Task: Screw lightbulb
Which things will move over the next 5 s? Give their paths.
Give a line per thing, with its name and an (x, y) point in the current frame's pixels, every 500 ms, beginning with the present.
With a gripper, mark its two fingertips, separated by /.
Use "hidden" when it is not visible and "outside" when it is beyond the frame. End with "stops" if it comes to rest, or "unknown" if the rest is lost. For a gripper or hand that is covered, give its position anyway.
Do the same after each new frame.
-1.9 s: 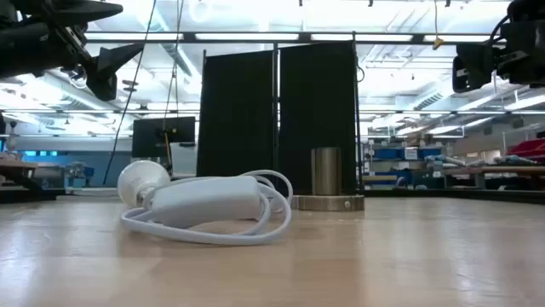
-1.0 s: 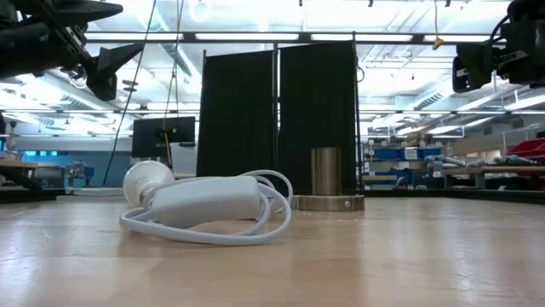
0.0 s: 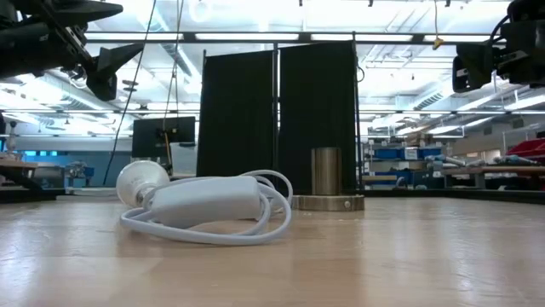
robot's left gripper: (140, 46)/(120, 9) (140, 46)/(120, 9) (141, 46)/(122, 9) (141, 46)/(122, 9) (146, 35)/(124, 0) (182, 3)/outside outside (79, 122)/(70, 90) (122, 152)/(103, 157) (163, 135)/(132, 139) (184, 148)/(158, 147)
robot's right gripper: (500, 35)/(457, 52) (500, 34)/(457, 52) (500, 34)/(457, 52) (500, 34)/(457, 52) (474, 13)/(442, 33) (447, 7)/(424, 41) (382, 2)/(367, 36) (316, 51)/(319, 69) (317, 53)/(318, 70) (317, 42)/(318, 62) (322, 17)/(321, 43)

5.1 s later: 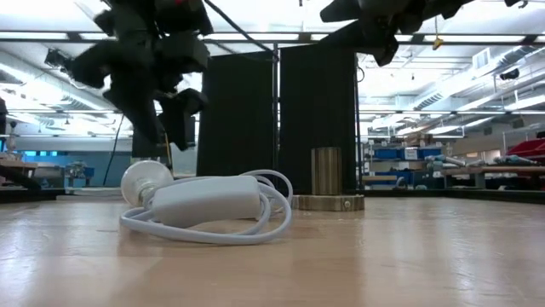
white light bulb: (148, 185) (146, 185) (160, 185) (171, 185) (182, 185) (194, 185) (212, 187) (223, 187) (232, 186) (245, 163) (265, 120)
robot's left gripper: (183, 146)/(156, 138) (165, 171)/(137, 161) (159, 192)/(133, 191) (125, 198)/(107, 186) (149, 193)/(160, 174) (176, 196)/(193, 186) (187, 181)/(197, 180) (200, 190)/(208, 193) (214, 184)/(219, 191) (222, 193)/(227, 199) (250, 111)/(256, 111)
robot's right gripper: (323, 18)/(322, 44) (321, 23)/(321, 47) (316, 32)/(318, 53) (315, 30)/(318, 52) (317, 32)/(318, 51) (320, 29)/(317, 48) (321, 30)/(318, 49) (320, 27)/(317, 48) (319, 26)/(317, 47) (320, 31)/(318, 51) (331, 30)/(331, 48)

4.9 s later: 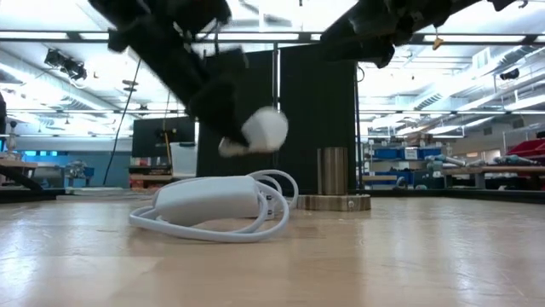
white light bulb: (257, 133) (295, 68) (323, 79) (332, 92) (341, 96) (338, 107) (334, 119) stops
robot's left gripper: (244, 134)/(249, 136) (285, 76)/(292, 69) (317, 99)/(326, 90) (323, 105)/(332, 98) (337, 117)/(347, 110) (338, 129)/(348, 124) (333, 143)/(343, 141) (329, 143)/(344, 140) (326, 134)/(343, 130) (321, 133)/(337, 130) (316, 141)/(331, 138)
robot's right gripper: (325, 36)/(325, 54) (357, 60)/(358, 77) (351, 61)/(354, 81) (350, 102)/(355, 115) (349, 108)/(353, 119) (348, 109)/(352, 119) (346, 110)/(350, 120) (346, 110)/(350, 120) (357, 120)/(360, 129) (370, 137)/(371, 143) (363, 143)/(363, 149)

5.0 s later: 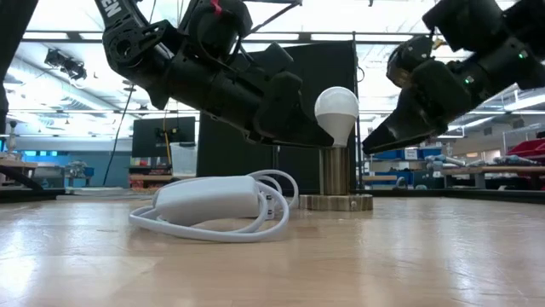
robot's left gripper: (316, 141)/(331, 138) (297, 143)/(310, 140) (296, 140)/(311, 135) (296, 141)/(311, 135) (301, 128)/(317, 122) (300, 131)/(316, 128) (302, 135)/(317, 132) (307, 126)/(321, 121) (303, 128)/(318, 124) (301, 132)/(316, 130) (301, 137)/(315, 134)
robot's right gripper: (363, 143)/(363, 149) (365, 134)/(361, 141) (358, 137)/(355, 144) (357, 137)/(353, 143) (350, 128)/(348, 135) (349, 126)/(346, 133) (350, 127)/(347, 135) (350, 126)/(347, 134) (350, 123)/(346, 132) (354, 121)/(348, 131) (353, 137)/(351, 144)

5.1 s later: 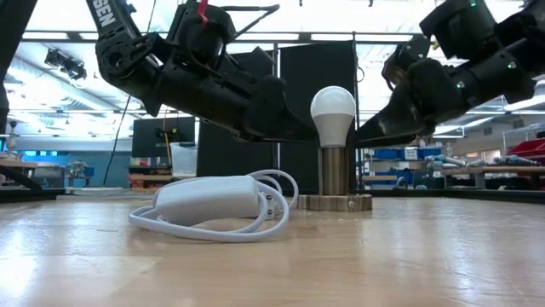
robot's right gripper: (351, 135)/(349, 143) (343, 120)/(339, 129) (352, 122)/(347, 134) (353, 137)/(350, 145) (348, 126)/(343, 136) (358, 124)/(350, 135) (358, 137)/(355, 146) (349, 124)/(345, 135) (358, 119)/(351, 133) (361, 129)/(357, 141) (355, 133)/(349, 144)

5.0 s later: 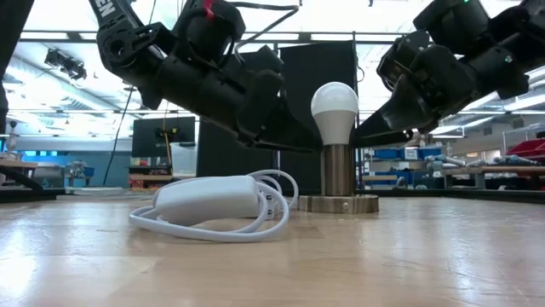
white light bulb: (336, 119) (336, 119) (337, 119) (337, 119) (337, 119) (336, 119) (336, 119) (338, 119) (340, 120) (345, 121) (353, 122)
metal lamp base with socket: (338, 182) (338, 182) (338, 182) (340, 182) (339, 182) (339, 182) (340, 182) (342, 182) (343, 182) (348, 182) (356, 182)
white cord with inline switch: (214, 205) (214, 205) (214, 205) (214, 205) (214, 205) (214, 205) (214, 205) (214, 205) (220, 204) (230, 202) (238, 200)
robot's left gripper: (310, 145)/(322, 141) (312, 133)/(326, 126) (301, 137)/(317, 135) (307, 145)/(320, 142) (313, 133)/(327, 125) (307, 134)/(323, 129) (304, 142)/(318, 140) (317, 132)/(331, 126) (313, 133)/(329, 130) (306, 134)/(322, 135) (314, 132)/(330, 128)
robot's right gripper: (355, 133)/(349, 144) (350, 119)/(344, 131) (366, 114)/(355, 131) (361, 134)/(356, 145) (350, 121)/(344, 133) (357, 118)/(349, 133) (372, 128)/(363, 143) (353, 124)/(347, 136) (359, 121)/(351, 135) (376, 133)/(366, 147) (382, 129)/(377, 140)

